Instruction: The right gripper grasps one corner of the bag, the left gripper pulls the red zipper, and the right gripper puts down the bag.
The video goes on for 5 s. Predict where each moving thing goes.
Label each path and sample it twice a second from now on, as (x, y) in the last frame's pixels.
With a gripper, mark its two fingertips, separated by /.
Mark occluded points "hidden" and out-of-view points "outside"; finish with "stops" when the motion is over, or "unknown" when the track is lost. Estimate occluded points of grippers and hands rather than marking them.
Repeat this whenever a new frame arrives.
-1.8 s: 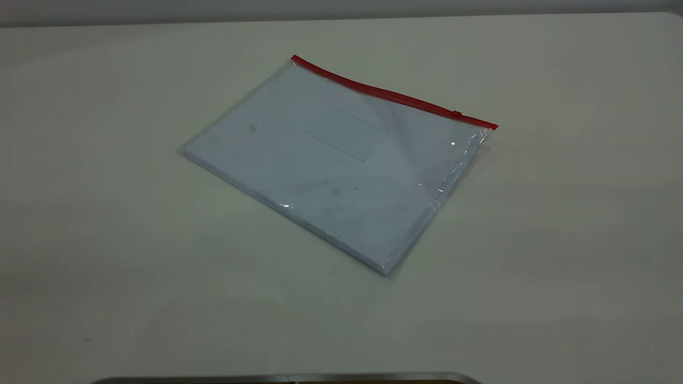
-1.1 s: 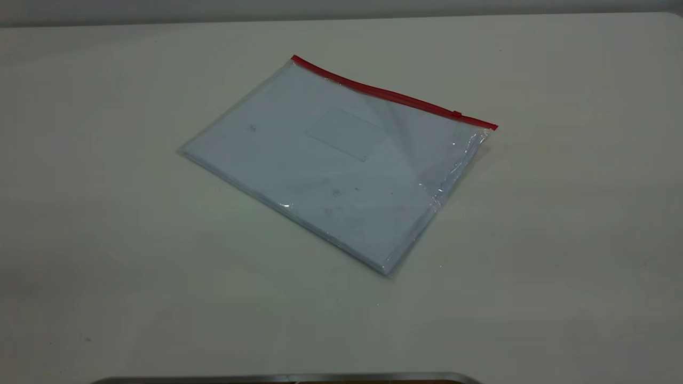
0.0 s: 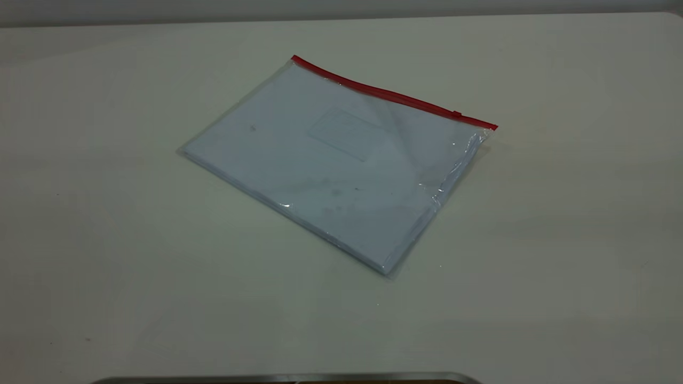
clear plastic bag with red zipper: (340, 158) (340, 158) (340, 158) (340, 158) (340, 158) (340, 158) (340, 158) (317, 163) (295, 169) (244, 191) (236, 192)
robot's left gripper: outside outside outside outside outside outside outside outside (194, 21)/(211, 34) (272, 28)/(284, 45) (284, 50)/(298, 64)
robot's right gripper: outside outside (641, 65)/outside (509, 107)/(536, 118) (476, 139)/(498, 149) (467, 142)/(487, 151) (463, 142)/(477, 149) (450, 140)/(451, 140) (394, 121)/(394, 120) (338, 110)/(339, 109) (332, 105)/(332, 104)

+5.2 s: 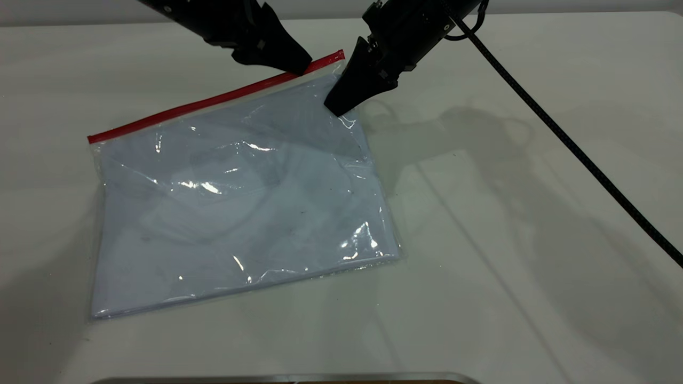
clear plastic bag with red zipper: (235, 191) (235, 191) (240, 189) (280, 174) (355, 144) (373, 148) (377, 162) stops
robot's left gripper: (290, 53)/(304, 66) (294, 68)/(304, 76) (301, 70)/(302, 71) (279, 79)/(281, 80) (208, 95)/(209, 97) (203, 99)/(208, 102) outside outside outside outside outside
robot's right gripper: (331, 106)/(331, 105) (331, 105)/(331, 104) (332, 104)/(332, 104) (372, 77)/(373, 76) (446, 52)/(447, 52) (461, 59)/(466, 56) outside outside outside outside outside

